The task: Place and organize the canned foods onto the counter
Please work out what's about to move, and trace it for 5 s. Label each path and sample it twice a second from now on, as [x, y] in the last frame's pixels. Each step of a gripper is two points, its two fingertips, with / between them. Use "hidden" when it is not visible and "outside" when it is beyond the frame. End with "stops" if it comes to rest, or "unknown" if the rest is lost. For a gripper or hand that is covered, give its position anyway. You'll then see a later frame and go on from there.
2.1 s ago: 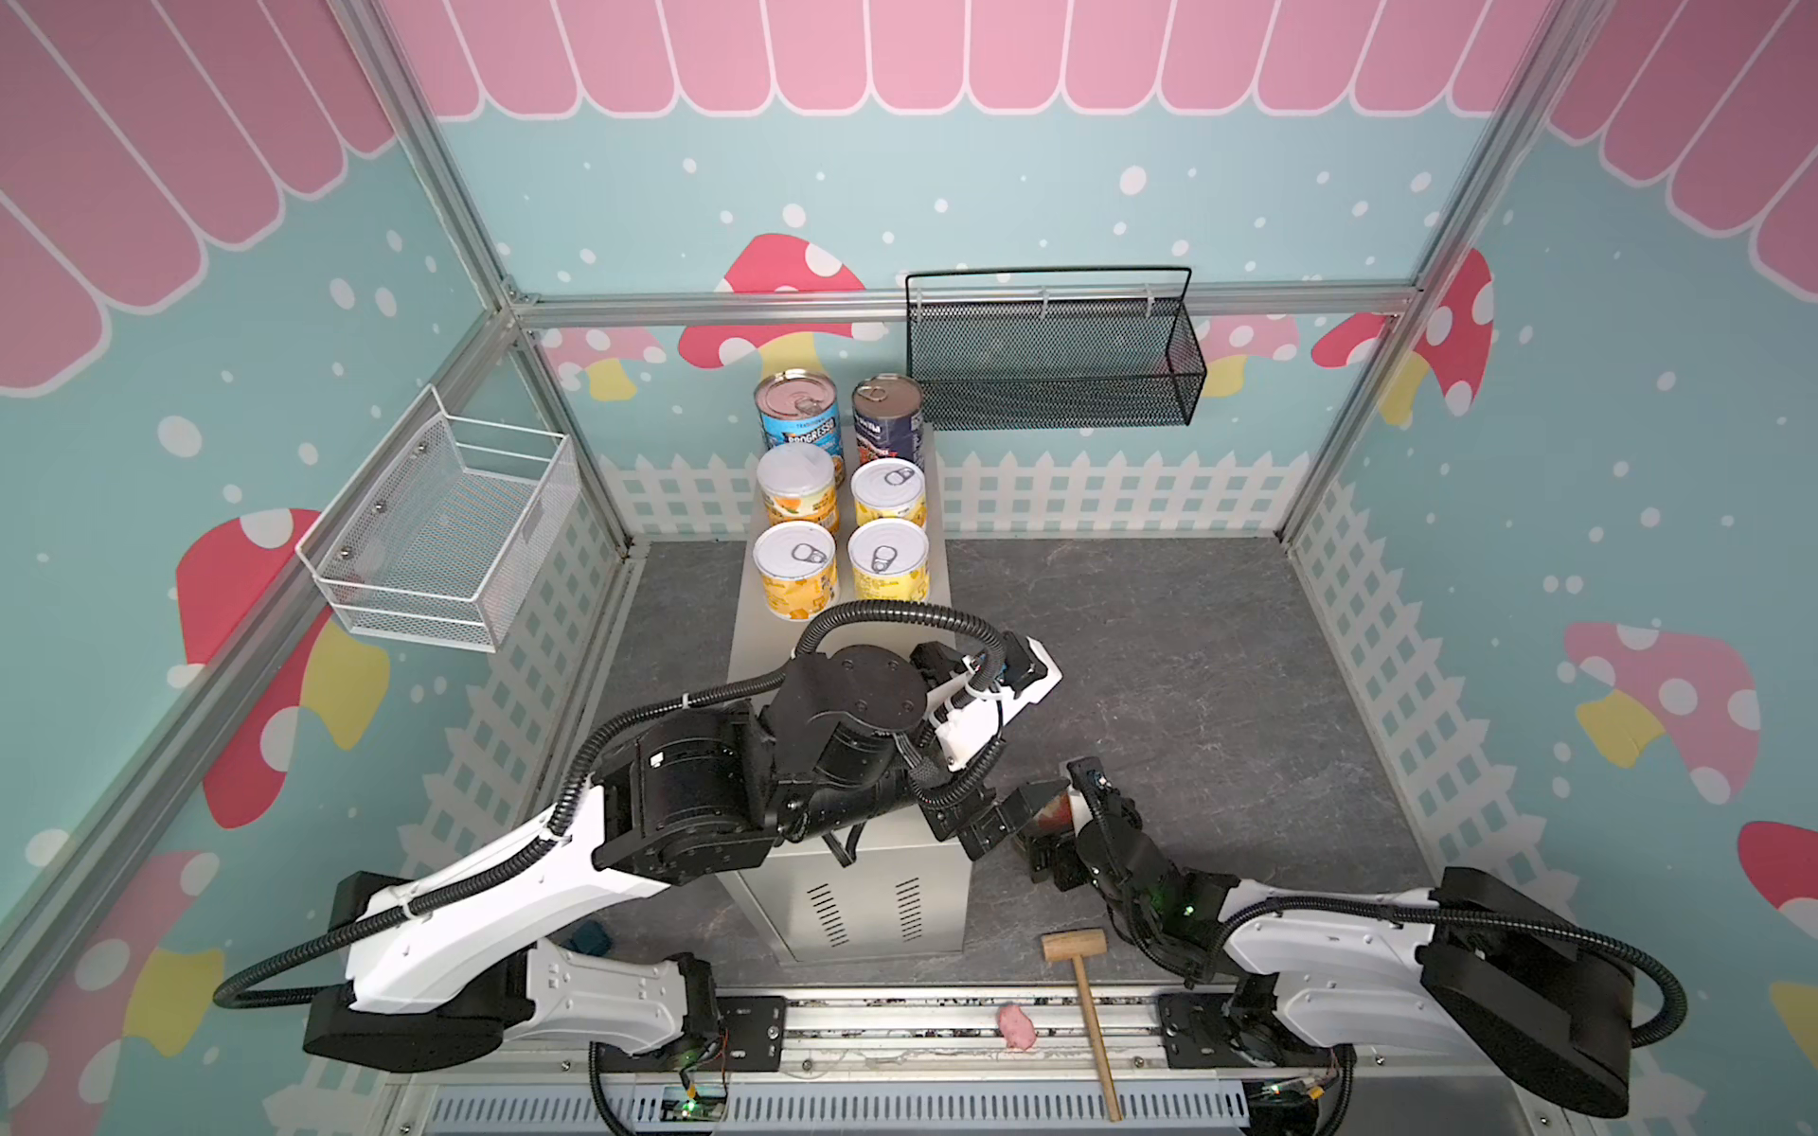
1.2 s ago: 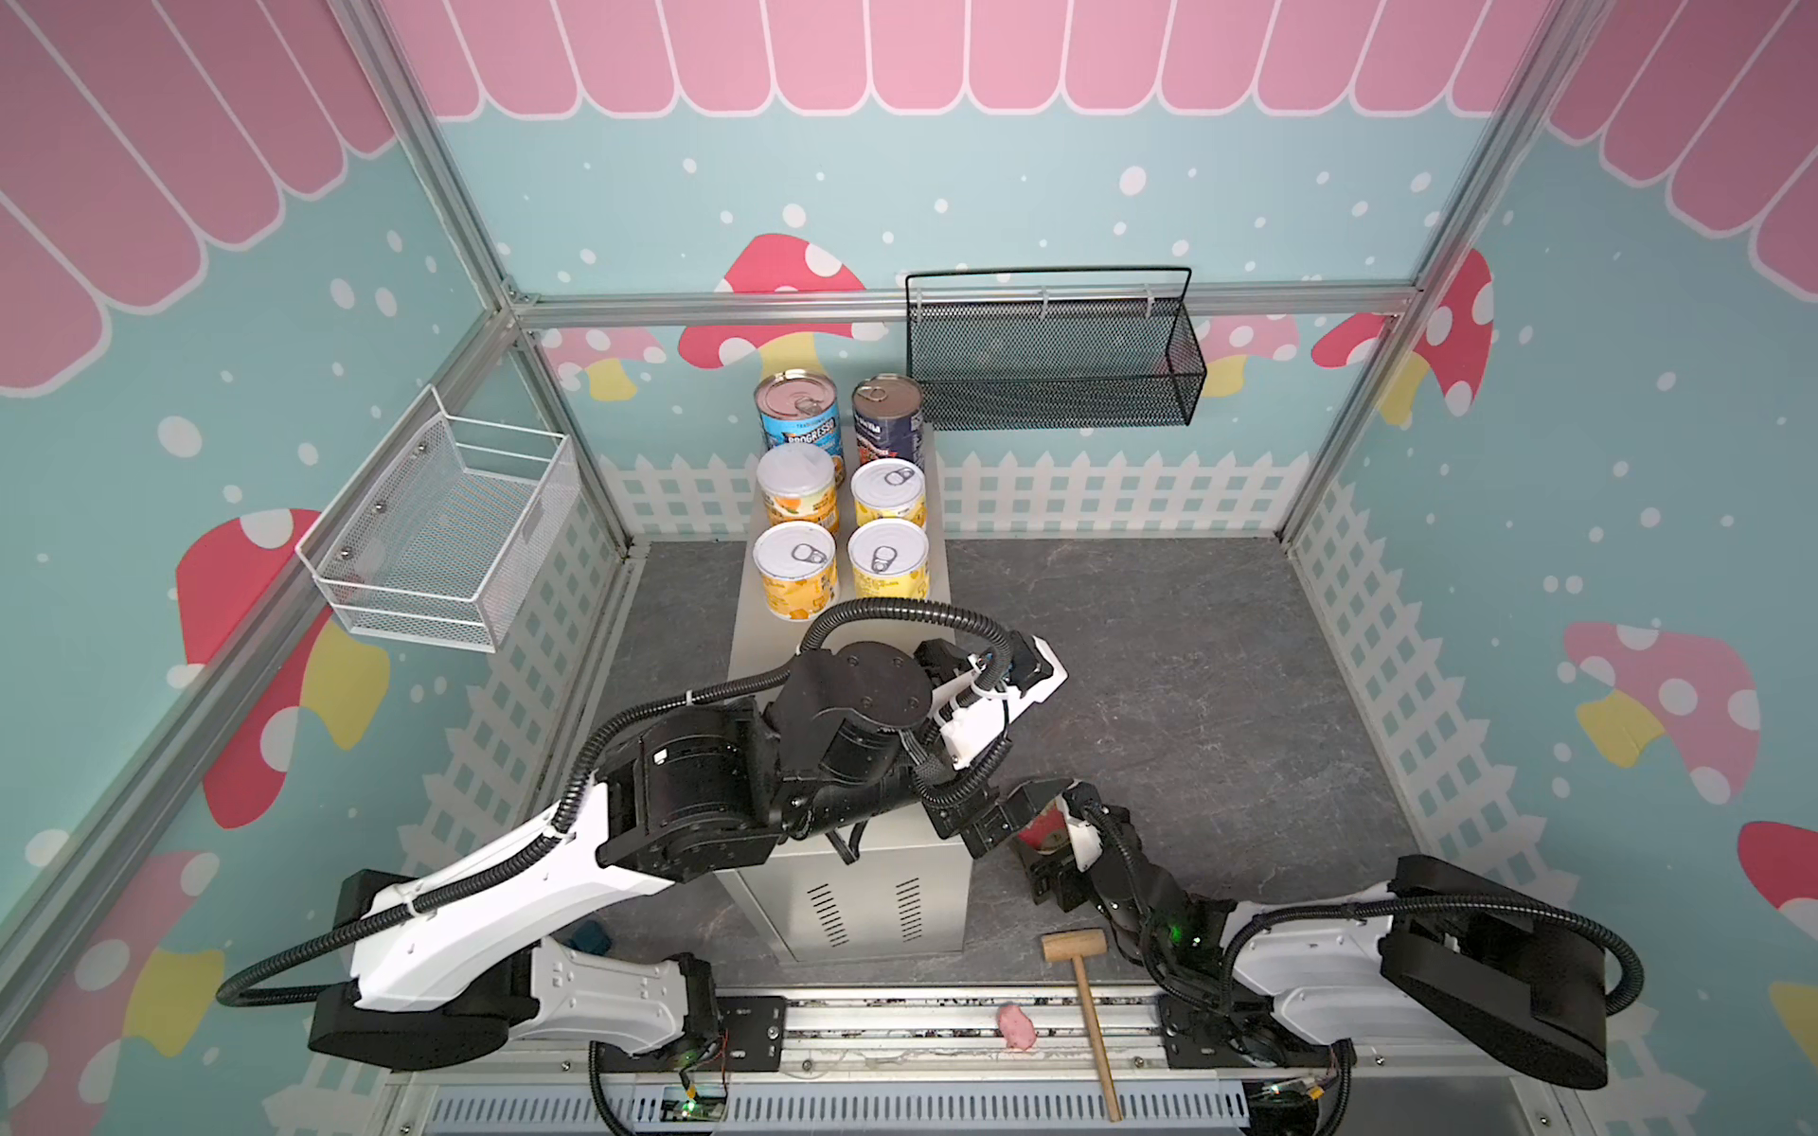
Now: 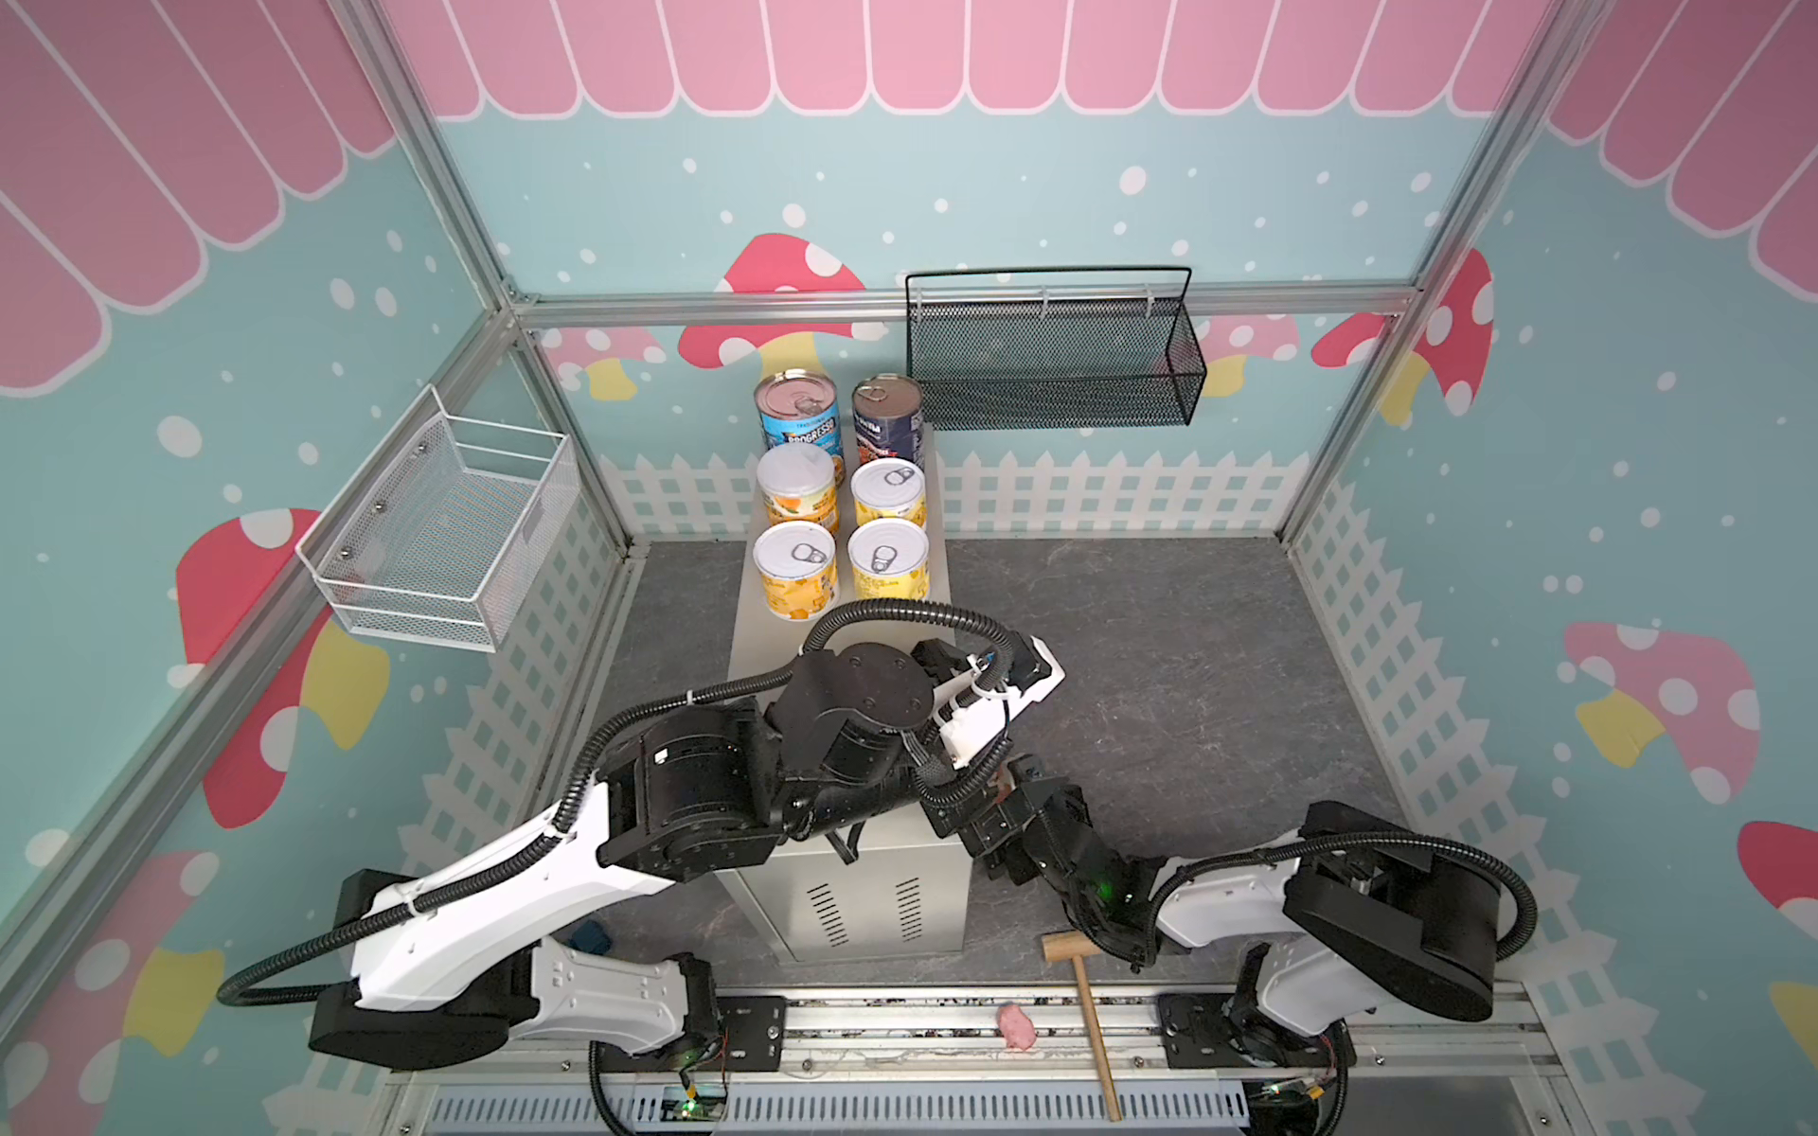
flat round red tin: hidden [991, 770] [991, 770] [991, 770] [991, 770] [991, 770] [991, 770] [991, 770] [991, 770] [993, 772] [1015, 801]
robot's left gripper: [997, 675]/[1061, 779] [995, 673]/[1059, 775] [994, 673]/[1059, 775] [994, 673]/[1059, 775] [994, 671]/[1058, 773] [981, 669]/[1047, 770] [913, 673]/[986, 766] [781, 697]/[862, 776] [749, 696]/[833, 771] [739, 698]/[823, 773] [762, 708]/[839, 791]
robot's right gripper: [972, 818]/[1034, 797] [976, 801]/[1030, 784] [987, 791]/[1024, 780] [1016, 767]/[1054, 763] [1004, 778]/[1040, 776] [1003, 774]/[1036, 773] [1005, 754]/[1043, 751] [1006, 754]/[1051, 747] [987, 728]/[1035, 718] [961, 722]/[992, 715] [980, 763]/[1007, 756]

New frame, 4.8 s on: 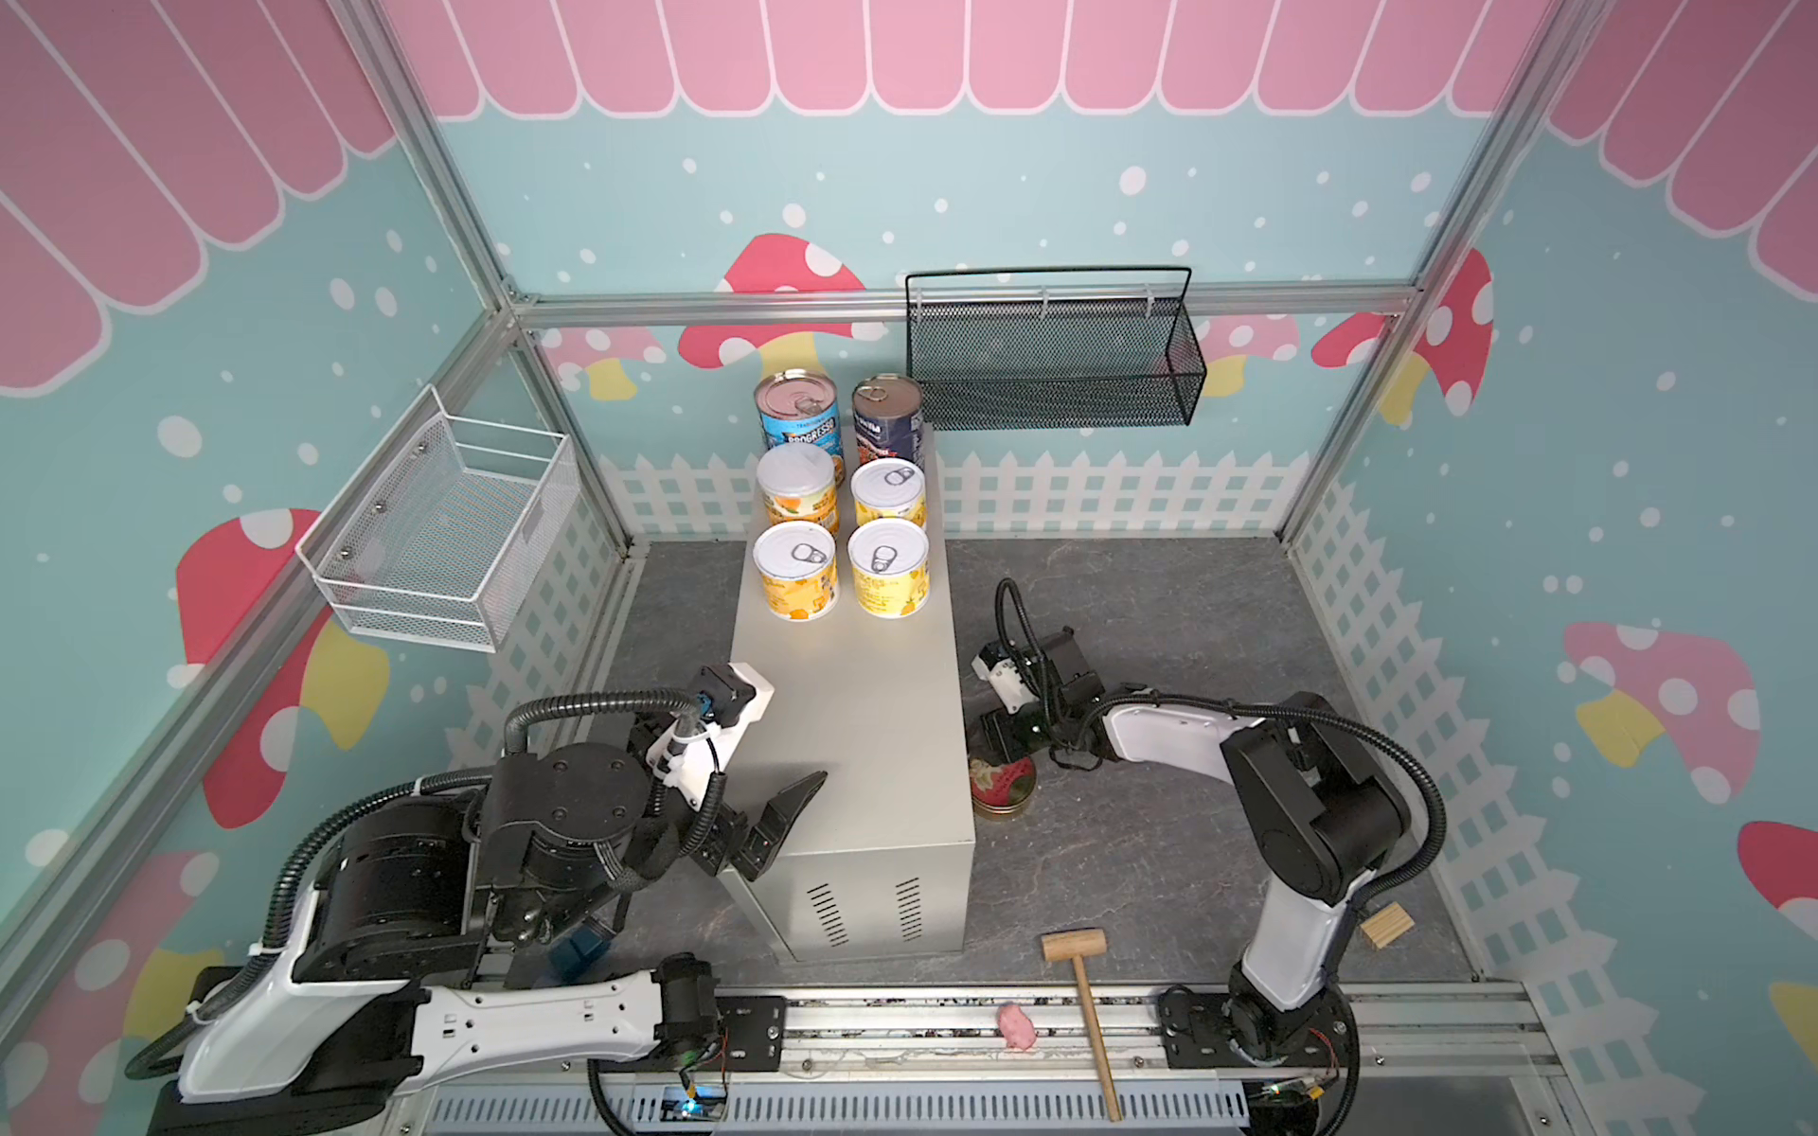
flat round red tin: [1000, 781] [1038, 832] [1056, 850] [1055, 846] [1054, 843] [1054, 843] [1054, 843] [1054, 843] [1054, 843] [1054, 843] hidden
robot's left gripper: [740, 699]/[823, 776] [815, 719]/[881, 813] [961, 764]/[1009, 883] [1081, 835]/[1131, 962] [1085, 922]/[1142, 1033] [1070, 921]/[1139, 1007] [1055, 916]/[1129, 979] [1033, 897]/[1096, 945] [1045, 883]/[1105, 920] [1038, 886]/[1104, 917] [1031, 875]/[1098, 899]
robot's right gripper: [964, 740]/[992, 733] [1002, 792]/[1030, 785] [1029, 799]/[1062, 794] [1082, 764]/[1126, 766] [1088, 766]/[1135, 768] [1084, 768]/[1130, 769] [1079, 768]/[1132, 771] [1087, 768]/[1129, 771] [1089, 766]/[1127, 770] [1071, 768]/[1108, 771] [1060, 776]/[1096, 778]

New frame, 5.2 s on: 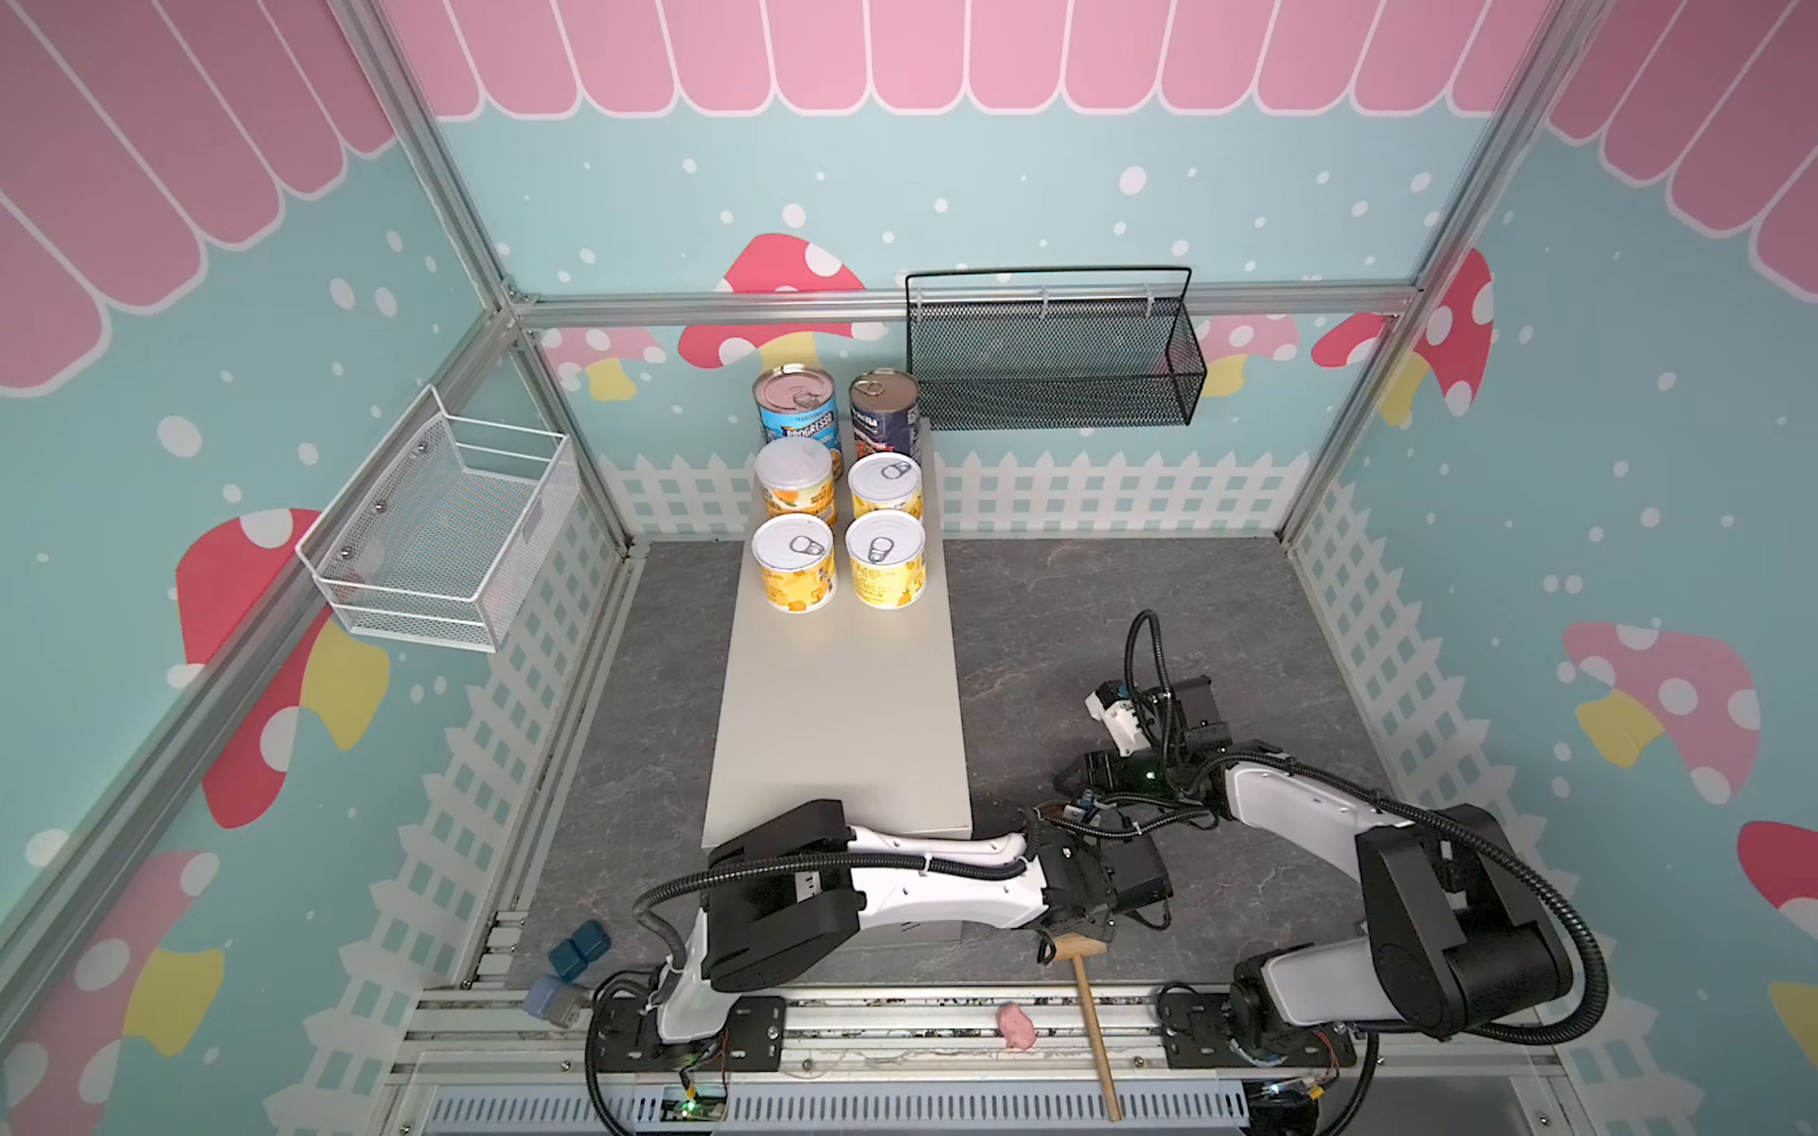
grey metal cabinet: [841, 707] [841, 707] [841, 707] [841, 707] [839, 706] [837, 704] [824, 703] [772, 697] [735, 690] stops
dark navy can: [883, 417] [883, 417] [883, 417] [883, 417] [883, 417] [882, 417] [879, 420] [869, 432] [855, 443] stops
orange can with plain lid: [795, 480] [795, 480] [795, 480] [795, 480] [795, 480] [794, 480] [789, 480] [768, 480] [746, 480] stops
yellow pull-tab can: [886, 494] [886, 494] [886, 494] [886, 494] [885, 494] [883, 494] [879, 496] [854, 504] [829, 511] stops
orange pull-tab can: [792, 562] [792, 562] [792, 562] [792, 562] [792, 562] [791, 562] [783, 562] [747, 562] [712, 559] stops
yellow pull-tab can: [886, 559] [886, 559] [886, 559] [886, 559] [885, 559] [883, 559] [876, 561] [837, 569] [800, 574] stops
robot's left gripper: [1032, 874]/[1099, 898] [1032, 873]/[1101, 898] [1038, 869]/[1108, 895] [1055, 864]/[1127, 892] [1045, 841]/[1121, 870] [1023, 831]/[1104, 870] [993, 819]/[1078, 848] [919, 806]/[1003, 821] [851, 795]/[934, 803] [921, 799]/[1004, 831] [982, 816]/[1059, 845]
robot's right gripper: [1057, 780]/[1091, 781] [1053, 804]/[1085, 806] [1057, 808]/[1086, 811] [1072, 798]/[1102, 804] [1080, 777]/[1124, 786] [1079, 758]/[1128, 766] [1079, 754]/[1128, 760] [1079, 753]/[1128, 759] [1079, 752]/[1128, 758] [1081, 766]/[1131, 771] [1101, 787]/[1150, 801]

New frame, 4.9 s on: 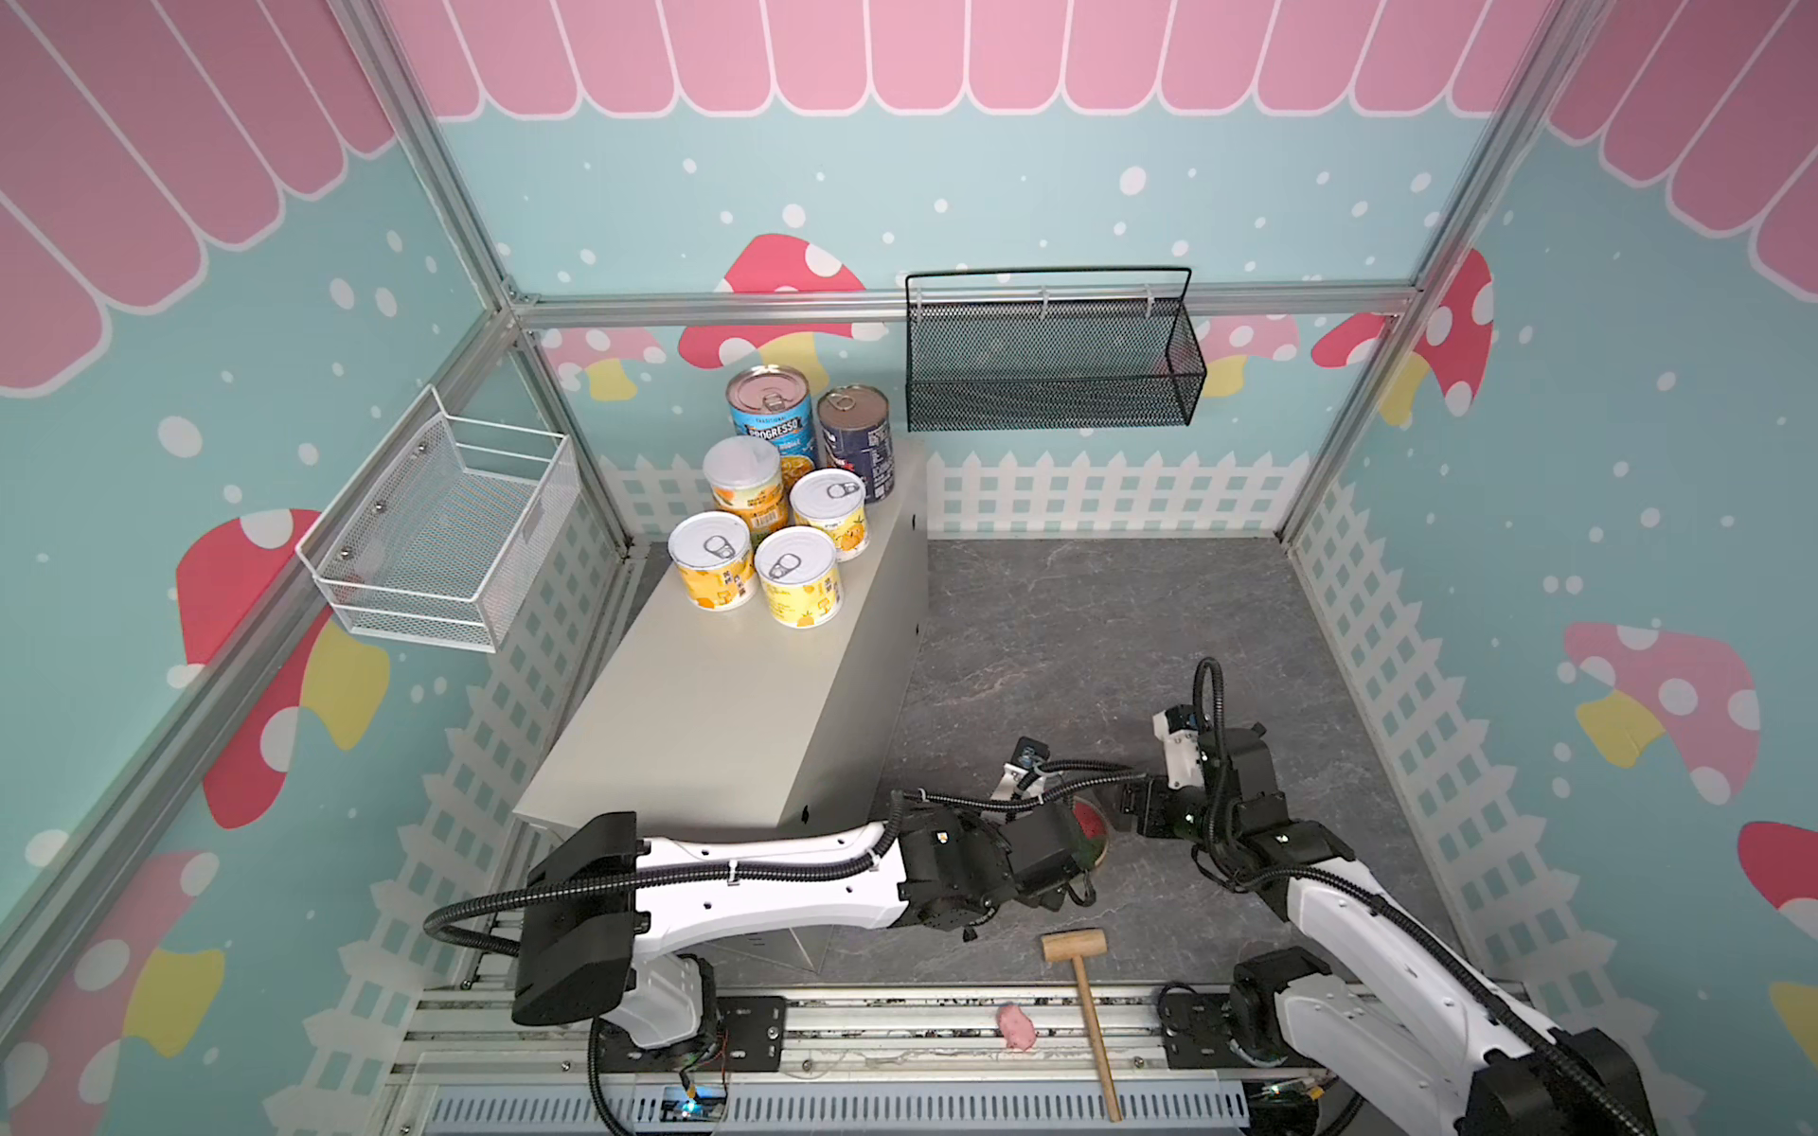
grey metal cabinet: [733, 690] [733, 690] [731, 690] [730, 690] [730, 690] [732, 686] [733, 684] [733, 684] [733, 684] [713, 682] [693, 679]
orange pull-tab can: [710, 559] [710, 559] [708, 559] [707, 559] [708, 559] [711, 555] [713, 554] [713, 554] [713, 554] [690, 548] [668, 542]
yellow pull-tab can: [798, 577] [798, 577] [795, 577] [792, 577] [793, 576] [797, 572] [798, 571] [798, 571] [798, 571] [770, 571] [747, 571]
robot's left gripper: [983, 815]/[1062, 848] [1018, 838]/[1089, 866] [1029, 839]/[1095, 859] [1033, 839]/[1095, 856] [1023, 835]/[1079, 845] [1016, 820]/[1072, 826] [1002, 814]/[1068, 829] [917, 822]/[986, 828] [850, 834]/[918, 835] [818, 825]/[886, 818] [798, 812]/[866, 803]
robot's right gripper: [1097, 784]/[1147, 796] [1105, 804]/[1147, 820] [1102, 816]/[1143, 833] [1098, 825]/[1129, 838] stops

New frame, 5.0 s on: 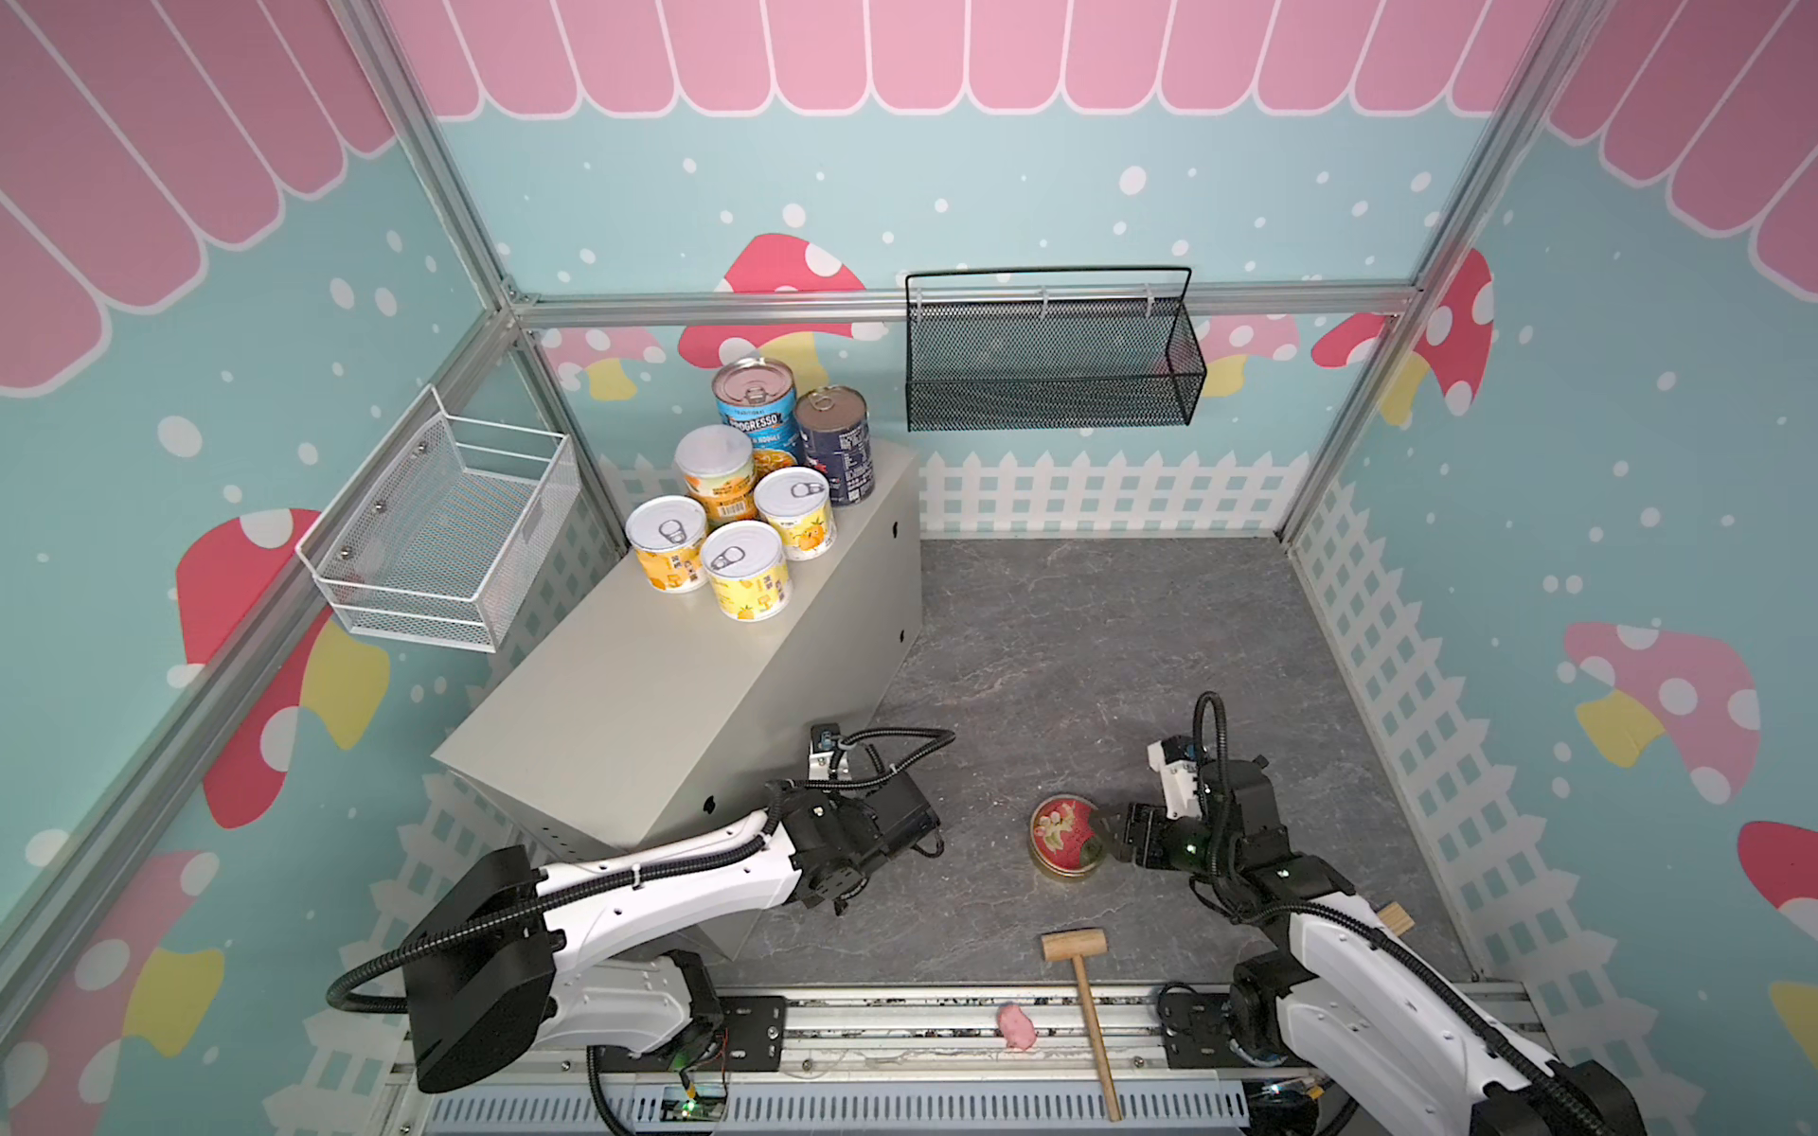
robot's left gripper: [798, 812]/[866, 803] [879, 818]/[950, 830] [950, 820]/[1020, 833] [986, 821]/[1048, 836] [1005, 829]/[1050, 840] [1022, 847]/[1049, 853] [1029, 844]/[1052, 848] [1027, 835]/[1046, 837] [1029, 824]/[1039, 824] stops

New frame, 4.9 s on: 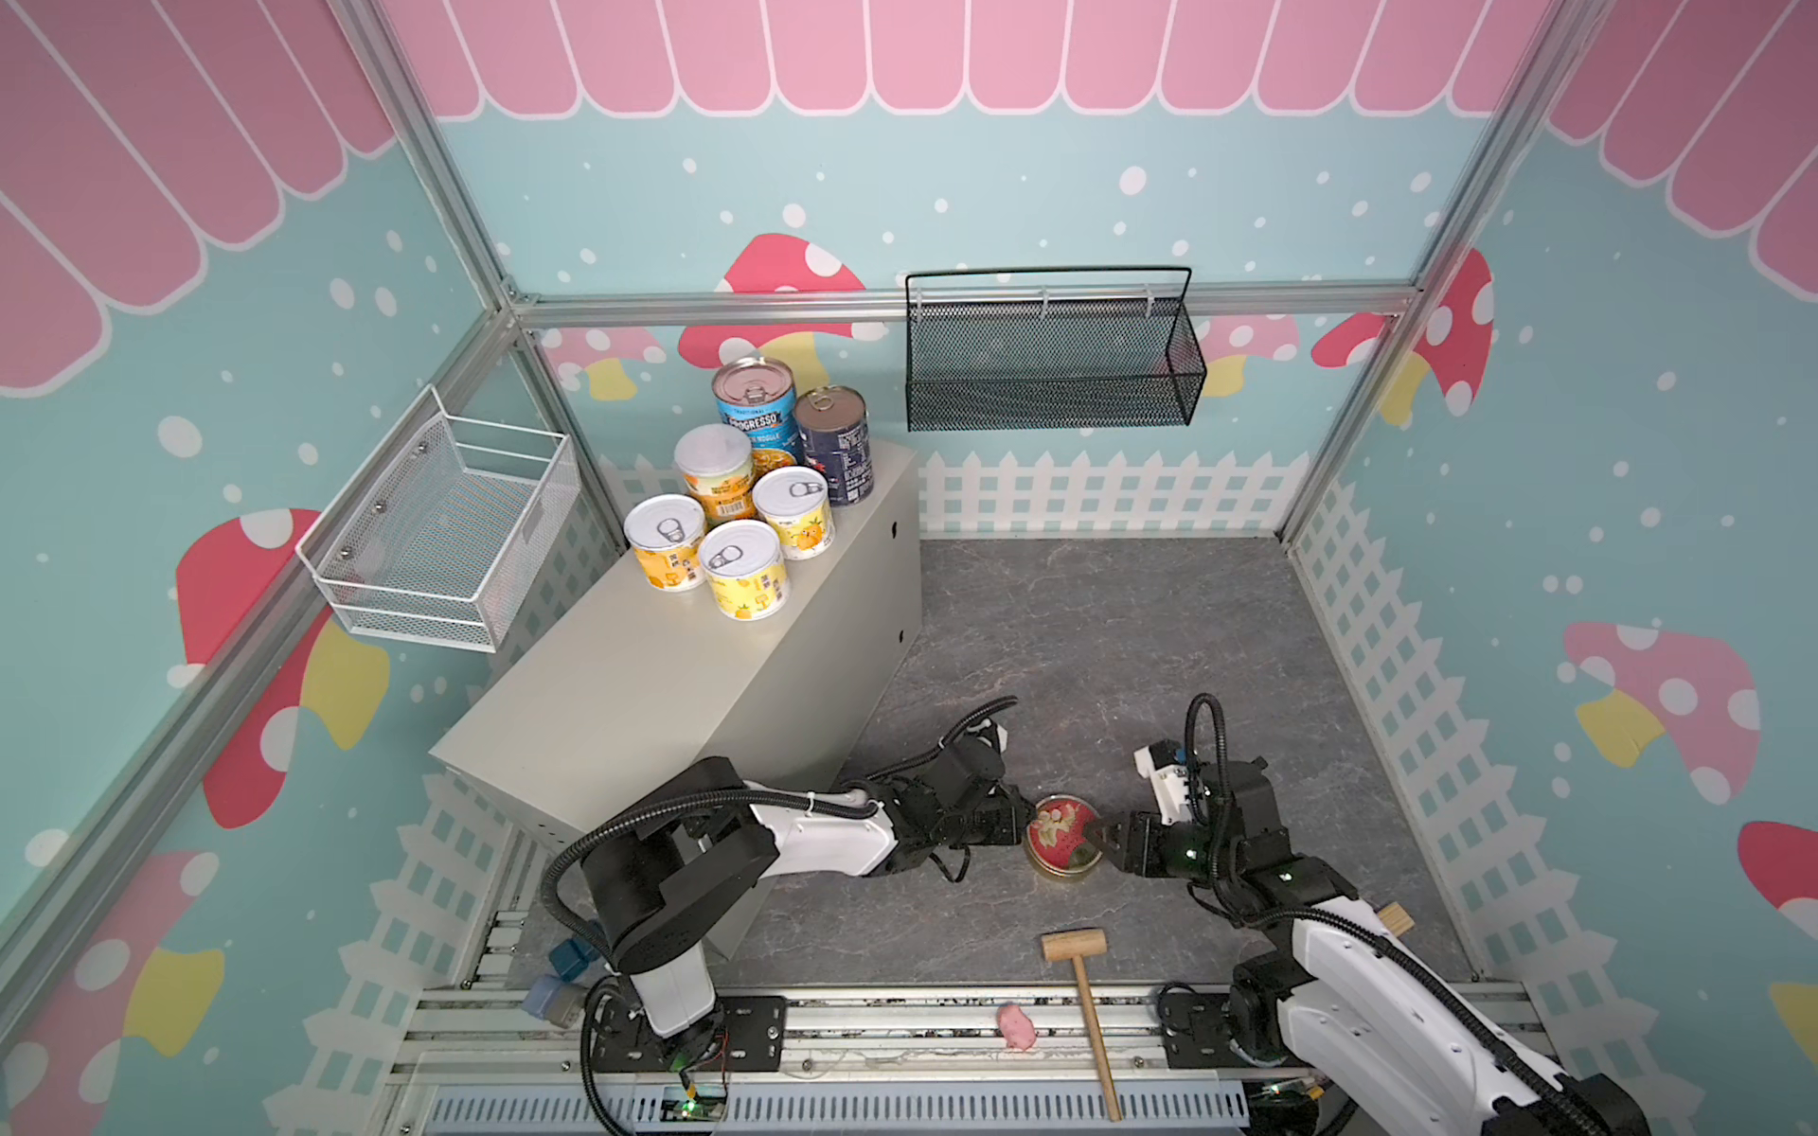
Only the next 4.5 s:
robot's right gripper: [1084, 830]/[1104, 835] [1085, 833]/[1105, 839] [1081, 844]/[1100, 851] [1074, 836]/[1091, 841] [1077, 835]/[1098, 842] [1076, 842]/[1102, 852] [1071, 848]/[1096, 860] [1067, 854]/[1088, 866] [1061, 845]/[1079, 857] [1052, 834]/[1067, 844]

